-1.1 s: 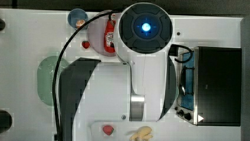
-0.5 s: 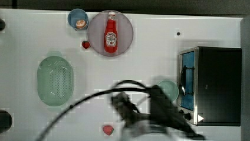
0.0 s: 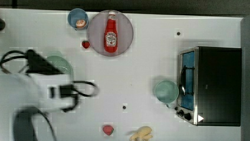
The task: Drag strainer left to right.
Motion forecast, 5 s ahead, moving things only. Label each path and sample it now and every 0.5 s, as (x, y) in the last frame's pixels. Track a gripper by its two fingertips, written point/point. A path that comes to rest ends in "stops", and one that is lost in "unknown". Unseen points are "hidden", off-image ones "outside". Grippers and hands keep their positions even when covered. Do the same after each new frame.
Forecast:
green oval strainer: (55, 81) (55, 81) (55, 81) (55, 81) (66, 83) (69, 82) (80, 82) (99, 82) (120, 80) (132, 82) (134, 81)
gripper: (70, 97)/(48, 79) (37, 106)/(25, 88) (40, 96)/(37, 77) (64, 94)/(64, 79) (72, 88)/(72, 72) (77, 91)/(77, 75) (94, 96)/(96, 80) (108, 92)/(108, 77) (129, 91)/(130, 76) (141, 91)/(142, 76) (141, 89)/(140, 73)

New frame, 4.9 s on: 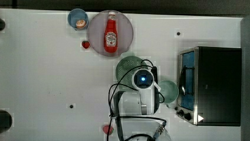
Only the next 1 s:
gripper: (142, 90)/(142, 75) (141, 88)/(136, 71) (130, 89)/(122, 68)

